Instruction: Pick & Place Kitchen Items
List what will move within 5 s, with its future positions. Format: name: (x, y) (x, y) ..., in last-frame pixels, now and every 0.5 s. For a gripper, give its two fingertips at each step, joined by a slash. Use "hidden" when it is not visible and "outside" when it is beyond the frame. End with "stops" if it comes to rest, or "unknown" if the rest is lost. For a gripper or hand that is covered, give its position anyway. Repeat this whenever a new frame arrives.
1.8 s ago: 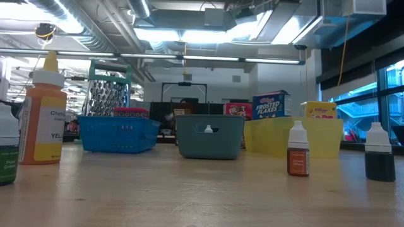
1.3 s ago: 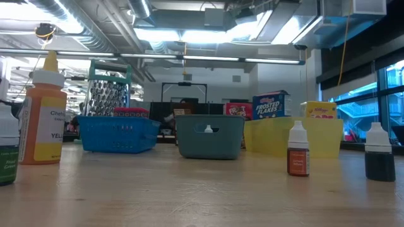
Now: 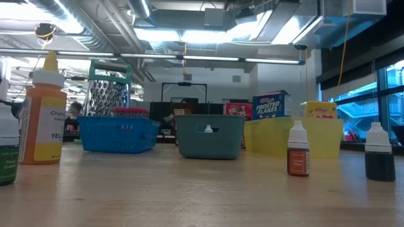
clear honey bottle: hidden hidden hidden hidden hidden hidden hidden hidden (205, 33) (255, 123) (264, 146)

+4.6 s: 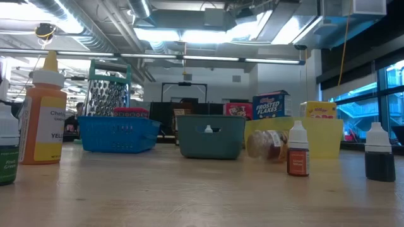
clear honey bottle: (268, 146) (264, 146) (260, 146) (256, 146) (256, 146) (256, 146) (257, 146) (262, 146) (267, 146) (273, 139) (275, 102)
robot's right gripper: outside outside/(234, 5) (262, 51)/(255, 53) (270, 77)/(256, 73) (282, 104)/(260, 99) (281, 112)/(257, 105) (278, 137)/(250, 131) (276, 145)/(252, 141) (281, 159)/(258, 156) (285, 157)/(268, 155) (289, 120)/(275, 122)

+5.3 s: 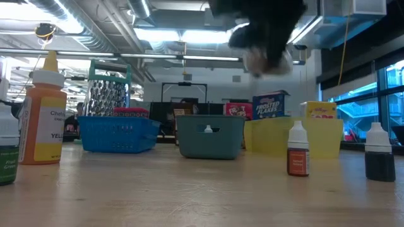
clear honey bottle: (268, 62) hidden hidden hidden hidden hidden hidden hidden hidden hidden (196, 1)
robot's left gripper: outside outside/(128, 2) outside outside outside outside outside outside outside outside outside
robot's right gripper: (271, 68)/(258, 76) outside outside outside outside outside outside outside outside outside outside

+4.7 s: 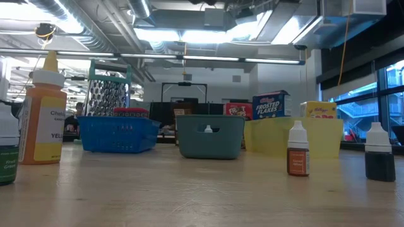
clear honey bottle: hidden (196, 1) (146, 18) (133, 46) (120, 74) (113, 95) (115, 105) (117, 110) stops
robot's left gripper: outside outside (149, 5)/(144, 9) (119, 51)/(114, 50) (117, 71)/(113, 67) (118, 93)/(113, 90) (120, 103)/(116, 101) (122, 109)/(119, 107) (120, 107)/(117, 106) (117, 104)/(114, 103) (113, 109)/(110, 108)
robot's right gripper: outside/(193, 1) outside outside outside outside outside outside stops

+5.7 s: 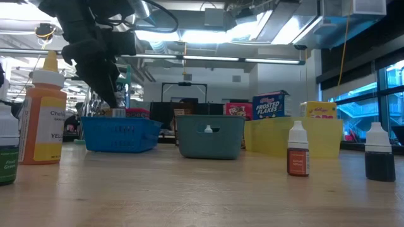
clear honey bottle: (114, 110) (114, 118) hidden hidden hidden hidden hidden hidden hidden hidden hidden
robot's left gripper: (118, 107)/(115, 106) (118, 108)/(116, 107) (115, 119)/(113, 120) (116, 120)/(115, 120) (117, 120)/(116, 120) (115, 128)/(114, 129) (117, 127)/(117, 128) (116, 128)/(116, 127) (121, 121)/(121, 120) (115, 113)/(113, 112) (114, 70)/(109, 66)
robot's right gripper: outside outside outside outside outside (259, 0)/(259, 9) outside/(255, 7) outside/(255, 7) outside/(255, 7) outside/(247, 2) outside/(247, 8)

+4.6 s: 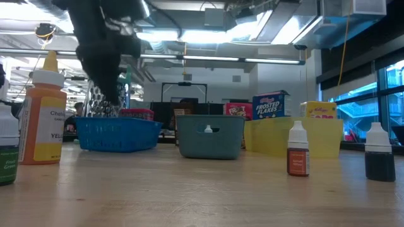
robot's left gripper: (117, 105)/(115, 105) (108, 66)/(100, 60) (90, 75)/(78, 70) (97, 68)/(88, 67) (96, 67)/(85, 66) (101, 64)/(86, 66) (107, 59)/(91, 58) (103, 61)/(86, 57) (106, 58)/(87, 56) stops
robot's right gripper: outside outside/(251, 10) (289, 37)/(271, 48) (297, 74)/(272, 84) (295, 67)/(274, 84) (317, 93)/(284, 101) (316, 107)/(281, 111) (319, 132)/(282, 134) (320, 153)/(282, 151) (313, 153)/(279, 151) (310, 152)/(282, 152)

